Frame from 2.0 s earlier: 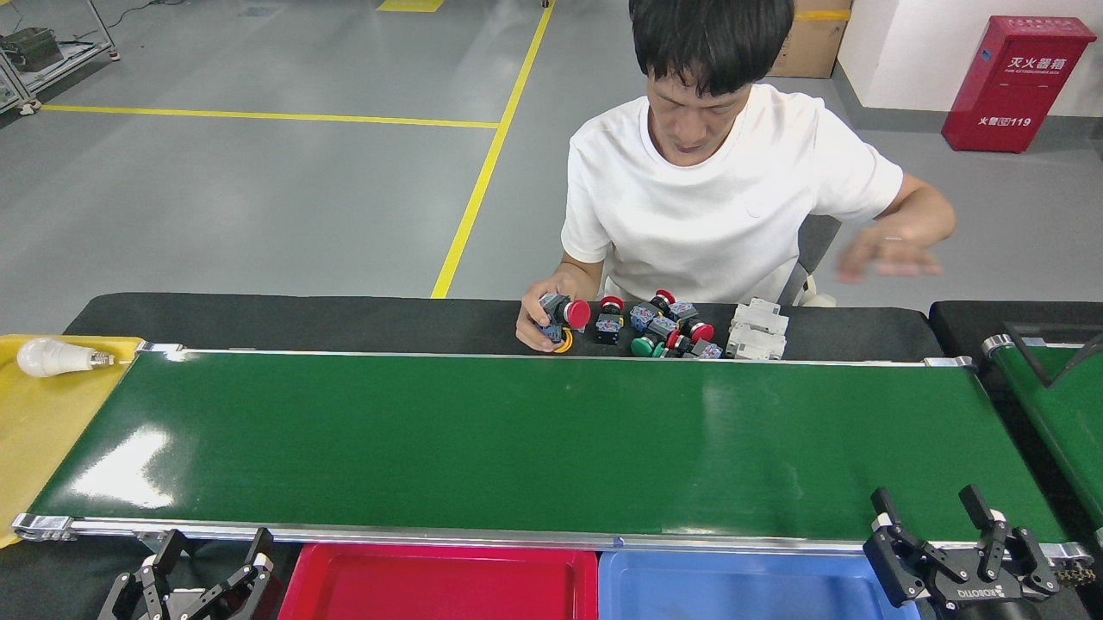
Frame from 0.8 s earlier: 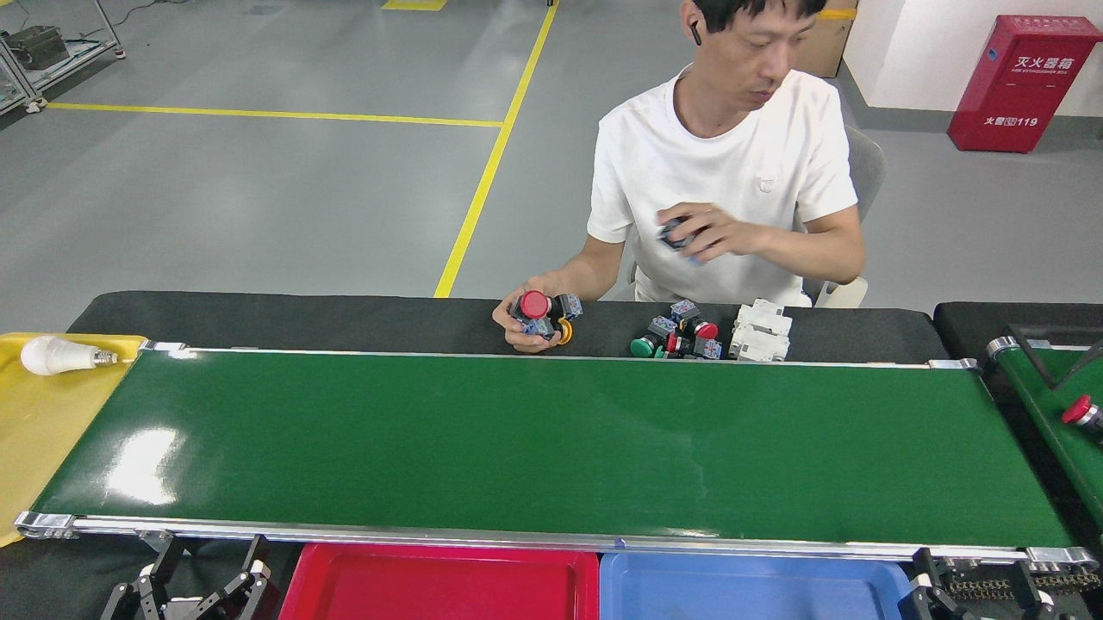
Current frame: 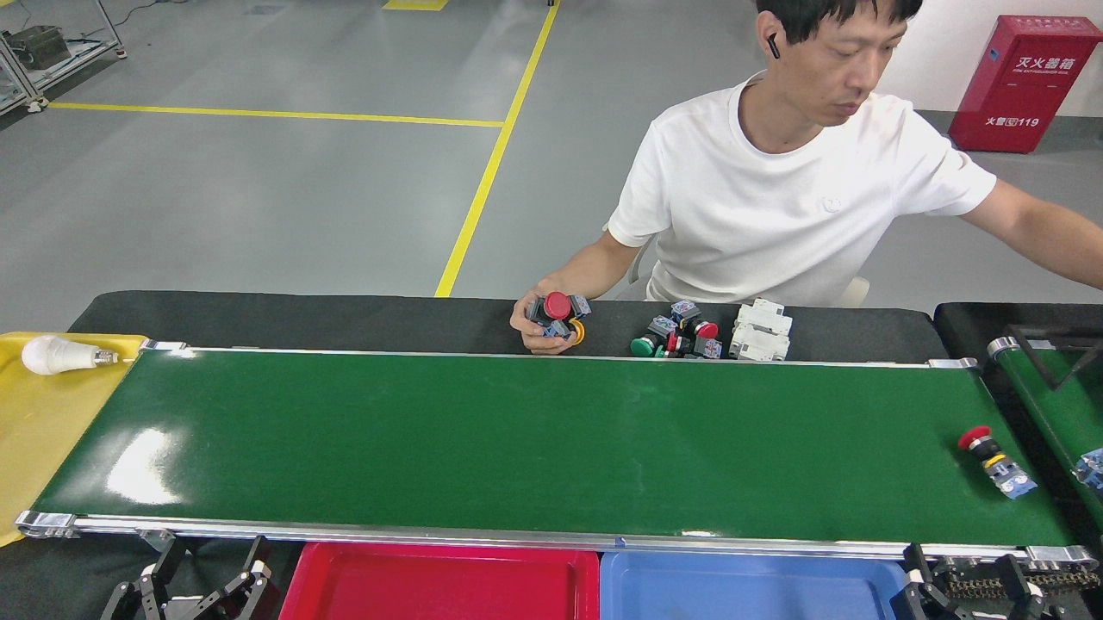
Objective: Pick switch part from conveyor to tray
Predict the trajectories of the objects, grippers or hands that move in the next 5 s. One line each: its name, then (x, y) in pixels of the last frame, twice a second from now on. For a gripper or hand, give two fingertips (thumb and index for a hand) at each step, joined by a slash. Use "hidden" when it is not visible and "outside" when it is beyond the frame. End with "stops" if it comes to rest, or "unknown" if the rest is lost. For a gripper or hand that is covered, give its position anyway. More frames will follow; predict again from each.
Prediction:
red push-button switch: (996, 463) (941, 468) (901, 468) (860, 467) (820, 466) (782, 466) (747, 465) (704, 462) (661, 461) (615, 458) (569, 455)
green push-button switch: (1096, 474) (1031, 538) (997, 538) (955, 535) (914, 536) (868, 536) (821, 525) (796, 513) hidden hidden hidden
red push-button switch: hidden hidden (1086, 426) (1033, 447) (966, 469) (930, 471) (895, 471) (852, 469) (808, 466) (759, 461) (711, 456)
red push-button switch: hidden hidden (1096, 397) (1085, 409) (1053, 432) (998, 453) (950, 456) (908, 454) (864, 452) (816, 448) (768, 442)
green push-button switch: hidden hidden hidden hidden hidden (1094, 448) (1061, 472) (1008, 487) (962, 485) (912, 478) (860, 470)
green push-button switch: (546, 317) (555, 317) (555, 317) (555, 317) (613, 293) (854, 311) (1077, 375) hidden (957, 420) (925, 416) (875, 410)
yellow push-button switch: (567, 327) (572, 329) (572, 329) (572, 329) (622, 302) (858, 318) (1086, 382) hidden (1055, 462) (1028, 473) (978, 479)
red push-button switch: (553, 307) (564, 307) (564, 307) (564, 307) (627, 282) (864, 303) (1072, 372) hidden (1101, 425) (1086, 418) (1023, 415)
hand on the left: (560, 291)/(541, 329) (565, 293)/(555, 329) (565, 293)/(554, 329) (565, 293)/(554, 329) (618, 268)/(621, 304) (858, 291)/(876, 318) (1086, 362)/(1101, 379) outside (717, 298)/(696, 320) (708, 308)/(701, 335) (701, 313)/(700, 342)
hand on the right: outside outside outside outside outside (920, 278)/(921, 292) (860, 314)/(851, 333) (836, 307)/(830, 329) (789, 297)/(797, 320) (751, 298)/(754, 320) (740, 298)/(735, 318)
robot's left gripper: (183, 545)/(264, 543) (198, 541)/(278, 537) (201, 535)/(281, 531) (203, 533)/(283, 531) (201, 527)/(282, 525) (206, 525)/(286, 524) (207, 528)/(287, 526) (207, 532)/(287, 530) (221, 531)/(299, 530) (297, 521)/(371, 534) (448, 454)/(511, 485)
robot's right gripper: (1008, 560)/(921, 548) (992, 557)/(906, 548) (974, 554)/(890, 547) (975, 554)/(891, 547) (984, 553)/(899, 551) (939, 523)/(860, 528) (826, 519)/(815, 521) (648, 556)/(639, 566) (587, 551)/(535, 609) (816, 467)/(745, 475) (896, 521)/(816, 519)

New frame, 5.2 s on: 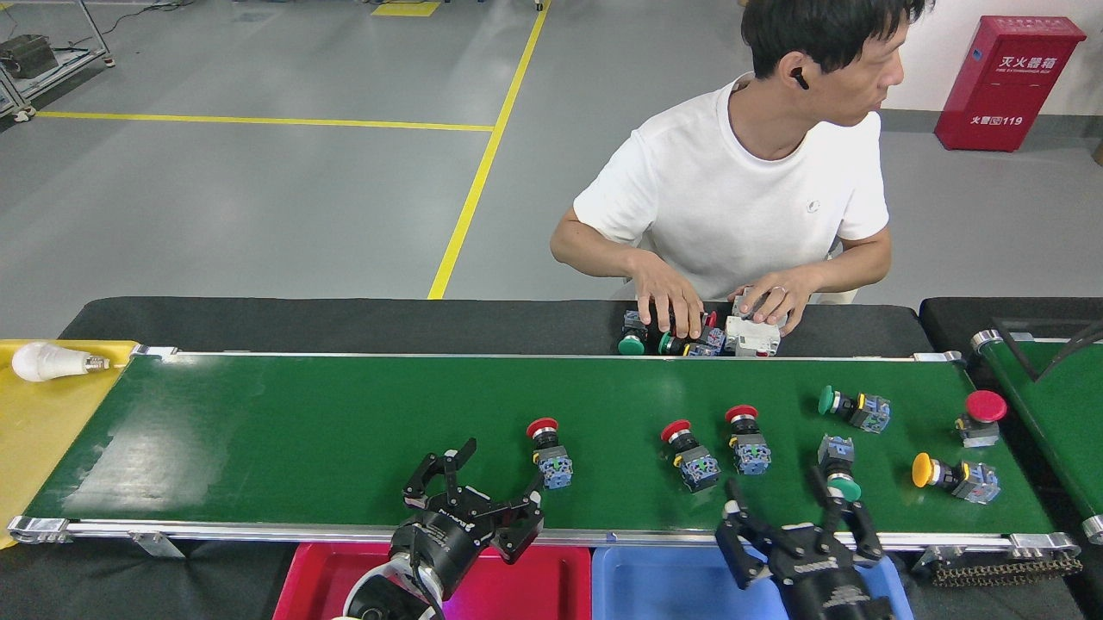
red push-button switch: (550, 453) (520, 448) (505, 446) (416, 500) (349, 564) (403, 613) stops
red push-button switch: (689, 455) (653, 453) (616, 453) (559, 520) (507, 584) (496, 586) stops
red push-button switch: (748, 439) (710, 427) (672, 424) (639, 424) (605, 423) (563, 422) (522, 422) (488, 416) (455, 408) (443, 411) (402, 478)
green push-button switch: (838, 468) (800, 468) (760, 467) (724, 468) (687, 470) (643, 468) (597, 466) (554, 464) (528, 466) (510, 468) (479, 467)
green push-button switch: (855, 408) (820, 407) (783, 406) (752, 408) (719, 410) (678, 408) (636, 406) (597, 404) (552, 403) (520, 403) (494, 402)
yellow push-button switch: (955, 477) (917, 475) (877, 474) (842, 478) (806, 482) (761, 478) (715, 476) (665, 472) (613, 466) (576, 523) (552, 591)
red push-button switch: (979, 419) (900, 423) (854, 424) (822, 426) (789, 428) (746, 427) (703, 424) (664, 421) (617, 419) (582, 419) (554, 419)
red push-button switch: (703, 325) (709, 328) (710, 329) (708, 321) (722, 306) (788, 276) (806, 338) (765, 427) (700, 430) (665, 429) (636, 430)
red push-button switch: (689, 346) (692, 343) (693, 343) (693, 332) (712, 315) (791, 288) (821, 352) (813, 436) (765, 432) (729, 431) (700, 432)
green push-button switch: (634, 332) (634, 332) (634, 332) (640, 333) (645, 334) (643, 334) (638, 334) (638, 334) (669, 318) (806, 341) (861, 396)
green push-button switch: (679, 348) (679, 348) (679, 348) (686, 350) (693, 351) (691, 351) (686, 351) (687, 351) (708, 327) (842, 351) (905, 414)
white circuit breaker: (758, 308) (927, 264) hidden hidden (1029, 439) (995, 445) (949, 440) (907, 437) (856, 432) (820, 432) (792, 434)
white circuit breaker: (751, 338) (751, 338) (751, 338) (759, 339) (765, 341) (763, 340) (758, 338) (757, 337) (783, 321) (896, 367) (950, 421)
hand on the left: (701, 310)/(696, 336) (707, 310)/(703, 337) (708, 310)/(705, 338) (707, 301)/(701, 324) (718, 285)/(714, 308) (774, 254)/(778, 289) (753, 267)/(747, 288) (698, 311)/(683, 324) (705, 317)/(691, 337) (830, 334)/(820, 360) (907, 349)/(904, 371)
hand on the right: (745, 293)/(741, 313) (895, 249)/(925, 254) (1059, 333)/(1078, 351) (909, 330)/(918, 349) (749, 298)/(752, 318) (782, 260)/(782, 296) (802, 313)/(828, 353) (754, 351)/(796, 386) (767, 298)/(773, 323) (875, 336)/(920, 378) (908, 345)/(955, 375)
robot's left gripper: (478, 446)/(540, 478) (495, 437)/(555, 469) (520, 438)/(529, 443) (440, 440)/(444, 442) (345, 561)/(367, 570) (328, 565)/(396, 593) (389, 467)/(456, 492) (428, 428)/(490, 448) (432, 404)/(491, 421) (455, 408)/(458, 409) (391, 459)/(394, 460)
robot's right gripper: (818, 473)/(742, 483) (686, 445)/(620, 460) (617, 445)/(609, 447) (626, 532)/(616, 543) (588, 535)/(532, 580) (852, 467)/(784, 468) (858, 502)/(787, 508) (705, 444)/(647, 464) (629, 460)/(621, 464) (584, 508)/(577, 514) (591, 534)/(540, 588)

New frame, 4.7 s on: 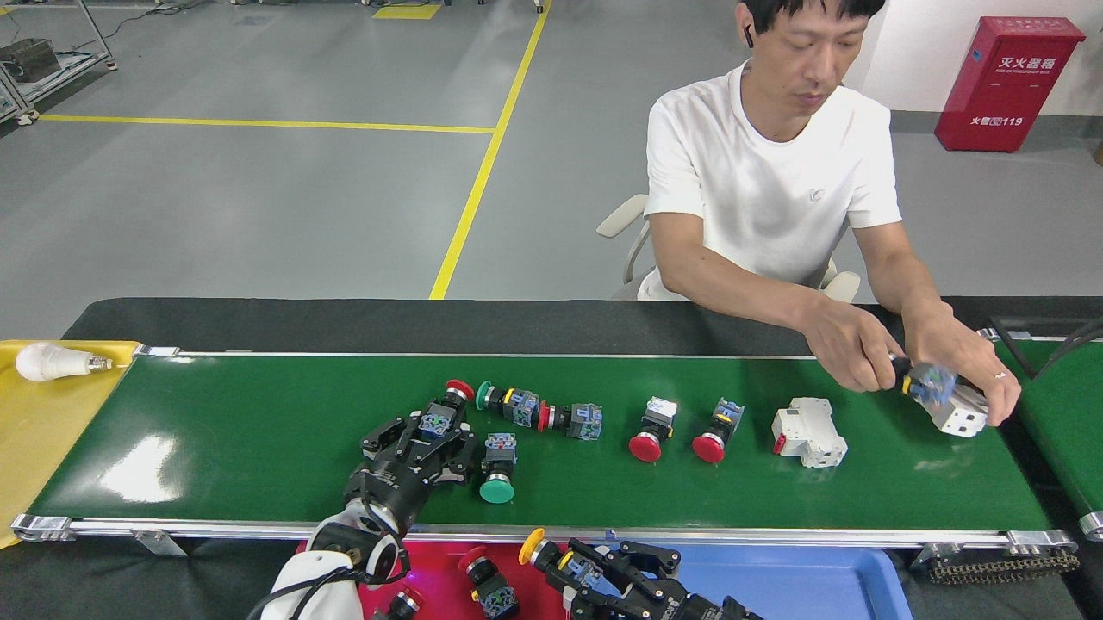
red push-button switch: (443, 413) (375, 521) (368, 598) (351, 598) stops
green push-button switch: (498, 468) (466, 467) (427, 467) (389, 465) (349, 460) (327, 463) (319, 538) (369, 581) stops
green push-button switch: (510, 403) (483, 401) (444, 401) (409, 400) (373, 399) (335, 398) (305, 398) (269, 396) (236, 395) (198, 394) (172, 392)
yellow push-button switch: (560, 561) (546, 610) stops
red push-button switch: (570, 419) (542, 419) (502, 420) (466, 418) (429, 416) (390, 415) (360, 417) (323, 415) (290, 413) (257, 408) (263, 400)
red push-button switch: (653, 429) (624, 431) (585, 430) (549, 429) (510, 427) (469, 426) (439, 427) (402, 426) (367, 424) (339, 412) (326, 394)
red push-button switch: (717, 431) (688, 432) (651, 434) (613, 431) (573, 429) (533, 427) (503, 429) (464, 429) (429, 426) (389, 425) (353, 422)
green push-button switch: (879, 363) (848, 417) (811, 417) (773, 414) (734, 411) (693, 410) (663, 412) (626, 413) (591, 411) (549, 409) (511, 408)
green push-button switch: (919, 379) (895, 436) (857, 437) (818, 435) (776, 432) (735, 430) (705, 431) (666, 432) (629, 431) (587, 428) (549, 427)
white circuit breaker: (808, 432) (781, 436) (742, 436) (703, 433) (667, 426) (681, 483) (752, 561) (756, 596) stops
white circuit breaker: (953, 405) (947, 431) (911, 432) (870, 430) (829, 427) (788, 425) (760, 427) (721, 429) (684, 426) (642, 423) (601, 420)
hand on the left: (903, 356)/(891, 384) (910, 344)/(912, 363) outside outside outside outside outside outside outside outside outside
hand on the right: (920, 369)/(989, 420) (900, 331)/(934, 346) outside outside outside outside outside outside outside outside outside
robot's left gripper: (449, 410)/(451, 411) (388, 524)/(391, 525) (333, 579)/(403, 609) (317, 496)/(391, 513) (322, 434)/(388, 446) (342, 443)/(344, 443) (338, 549)/(345, 551) (311, 573)/(382, 603) (235, 460)/(308, 460) (224, 410)/(292, 405) (272, 383)/(275, 383)
robot's right gripper: (597, 537)/(548, 597) (668, 484)/(615, 518) (859, 519)/(793, 521) (756, 444)/(687, 451) (679, 412)/(656, 415) (652, 448)/(638, 455) (757, 558)/(735, 582) (800, 563)/(754, 602) (860, 465)/(800, 474) (754, 439)/(692, 451) (639, 407)/(580, 423)

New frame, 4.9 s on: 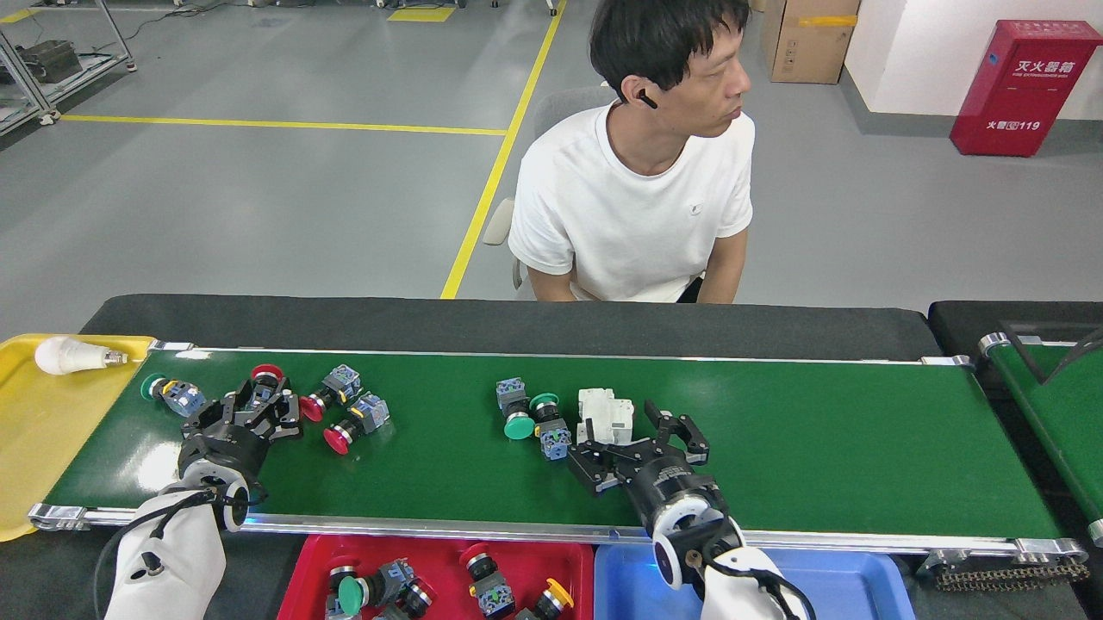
red push-button switch: (410, 608) (415, 602) (428, 595) (431, 594) (424, 598) (415, 604) stops
red push-button switch: (343, 596) (351, 590) (363, 583) (365, 582) (360, 585) (352, 590) (342, 596) stops
green push-button switch: (374, 586) (383, 581) (392, 575) (393, 573) (391, 578) (384, 583) stops
green push-button switch: (174, 393) (159, 385) (138, 378) (77, 393) (59, 399) (45, 409) (39, 420) (48, 425) (48, 431) (47, 411) (158, 375)
red push-button switch: (260, 394) (289, 448) (411, 568) (459, 594) (461, 596) stops
red push-button switch: (329, 393) (305, 406) (279, 405) (246, 402) (206, 401) (160, 406) (107, 415) (77, 423) (69, 430) (80, 401) (206, 360)
red push-button switch: (355, 422) (337, 419) (316, 414) (282, 410) (243, 410) (196, 414) (145, 423) (106, 426) (80, 433) (75, 416) (198, 388)
green push-button switch: (514, 408) (491, 407) (468, 402) (435, 400) (395, 399) (349, 399) (305, 392) (274, 378) (246, 375) (215, 372) (238, 366)
green push-button switch: (551, 427) (524, 426) (499, 423) (464, 420) (423, 418) (378, 419) (327, 418) (302, 413) (296, 427) (329, 543) (411, 603)
white circuit breaker: (605, 420) (570, 422) (539, 445) (537, 427) (526, 397) (575, 425) (678, 527) (684, 575) (656, 576) stops
hand on the left: outside outside outside outside outside (95, 377)/(77, 391) (72, 404)/(56, 423) (88, 396)/(53, 420) (98, 413)/(51, 432) (101, 407)/(58, 410) (225, 370)/(185, 369)
robot's left gripper: (269, 384)/(273, 384) (296, 429)/(299, 429) (424, 550)/(435, 558) (380, 528)/(446, 570) (277, 469)/(346, 483) (300, 462)/(367, 479) (300, 414)/(364, 423) (279, 395)/(326, 401) (315, 403)/(316, 403) (337, 508)/(342, 511) (384, 572)/outside
robot's right gripper: (646, 411)/(587, 427) (599, 412)/(538, 434) (584, 435)/(525, 461) (578, 415)/(519, 440) (522, 419)/(521, 421) (584, 407)/(582, 409) (722, 524)/(717, 529) (745, 557)/(706, 592) (883, 499)/(839, 508) (1002, 496)/(933, 487) (987, 525)/(912, 515)

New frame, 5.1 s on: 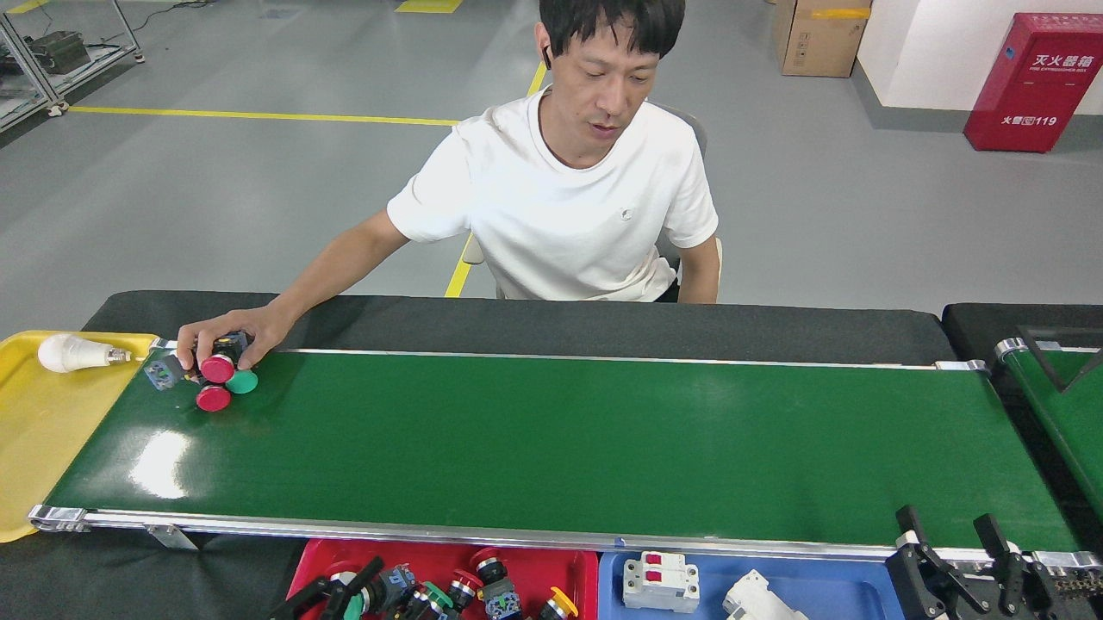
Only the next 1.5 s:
green push-button switch: (379, 589) (370, 593) (357, 599) (357, 599)
green push-button switch: (174, 370) (334, 372) (622, 340) (655, 343)
red push-button switch: (224, 355) (382, 350) (649, 329) (710, 336)
red push-button switch: (215, 384) (372, 379) (652, 342) (741, 344)
green push-button switch: (241, 365) (391, 360) (631, 332) (693, 343)
hand on the left: (243, 365)/(203, 363) (399, 356)/(362, 363) (657, 318)/(641, 343) (731, 320)/(733, 339)
robot's left gripper: (373, 565)/outside (229, 515)/(299, 535) (201, 510)/(276, 513) (255, 523)/(333, 528)
robot's right gripper: (986, 523)/(911, 514) (969, 488)/(896, 481) (979, 476)/(901, 470) (1034, 527)/(957, 517)

